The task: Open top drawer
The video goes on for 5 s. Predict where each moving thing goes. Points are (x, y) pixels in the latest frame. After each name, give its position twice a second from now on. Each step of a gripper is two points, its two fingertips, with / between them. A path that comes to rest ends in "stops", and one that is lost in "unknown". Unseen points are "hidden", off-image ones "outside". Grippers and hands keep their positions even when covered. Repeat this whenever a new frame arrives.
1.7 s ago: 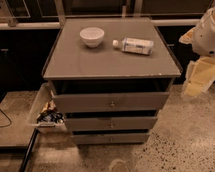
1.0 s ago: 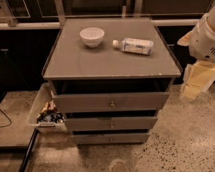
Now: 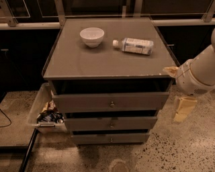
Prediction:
robot gripper: (163, 70)/(177, 122) (158, 75)/(171, 124) (153, 80)/(164, 127) (148, 86)/(157, 129) (142, 91)/(150, 132) (141, 89)/(147, 128) (140, 87)/(145, 124) (139, 85)/(144, 122) (138, 84)/(143, 121) (136, 85)/(141, 117) (136, 90)/(138, 111)

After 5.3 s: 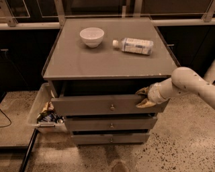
gray wooden drawer: (111, 95) (111, 96) (111, 96) (111, 97) (111, 97) (111, 101) (111, 102) (111, 103) (111, 103) (111, 104) (111, 108)
robot gripper: (135, 93)/(136, 106) (136, 95)/(137, 107) (136, 95)/(137, 107) (135, 95)/(136, 108) (134, 96)/(136, 109) (137, 102)/(137, 114) (137, 104)/(139, 117) (137, 104)/(141, 123) (137, 104)/(143, 129) (138, 106)/(145, 133) (140, 113)/(145, 134)

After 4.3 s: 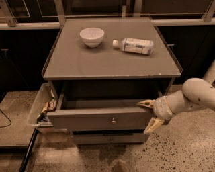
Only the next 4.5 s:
gray wooden drawer: (111, 103) (111, 107) (111, 110) (111, 113) (111, 114) (111, 116) (111, 119) stops
robot gripper: (137, 104)/(144, 133) (139, 111)/(145, 133) (141, 118)/(145, 134) (142, 122)/(145, 135) (142, 124)/(145, 136) (145, 128)/(149, 145) (147, 131)/(150, 146) (148, 133)/(155, 155) (147, 128)/(167, 168) (147, 114)/(167, 162)

